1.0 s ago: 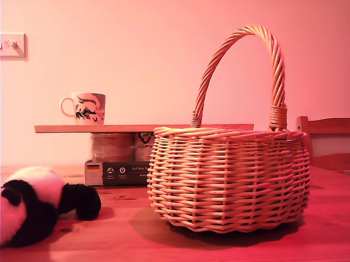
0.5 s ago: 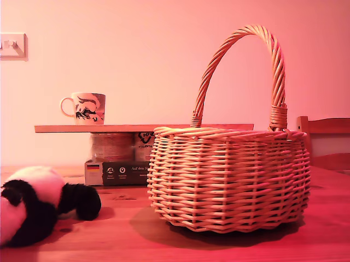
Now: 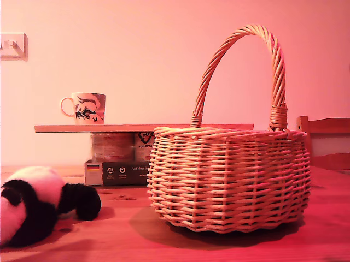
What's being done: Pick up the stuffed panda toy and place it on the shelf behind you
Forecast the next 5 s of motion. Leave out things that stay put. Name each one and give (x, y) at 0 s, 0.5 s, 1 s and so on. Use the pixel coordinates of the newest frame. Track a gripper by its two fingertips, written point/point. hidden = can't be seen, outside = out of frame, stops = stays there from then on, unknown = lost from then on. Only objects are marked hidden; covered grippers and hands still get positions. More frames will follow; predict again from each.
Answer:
stuffed panda toy: (37, 206) (37, 206) (37, 206) (37, 206) (37, 206) (37, 206) (37, 206) (37, 206) (33, 204) (52, 156) (87, 77)
left gripper: outside outside outside outside (7, 126)/(12, 125) (23, 148)/(26, 147) (33, 172)/(40, 170) (9, 206)/(36, 200) (6, 205)/(30, 203) (35, 148)/(49, 148) (79, 68)/(86, 65)

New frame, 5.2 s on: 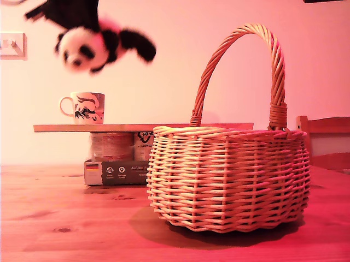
stuffed panda toy: (102, 46) (130, 70) (153, 93) (155, 105) (154, 110) stops
left gripper: (96, 36)/(101, 32) (123, 68)/(130, 64) (144, 95)/(155, 90) (145, 95)/(160, 91) (143, 74)/(151, 72) (135, 51)/(138, 50) outside outside outside outside outside
right gripper: (305, 2)/(302, 0) (307, 5)/(303, 1) (308, 7)/(304, 1) (308, 7)/(304, 1) (308, 7)/(304, 1) (308, 7)/(304, 1) (308, 7)/(304, 1) (311, 15)/(306, 7) (315, 25)/(310, 17) outside outside

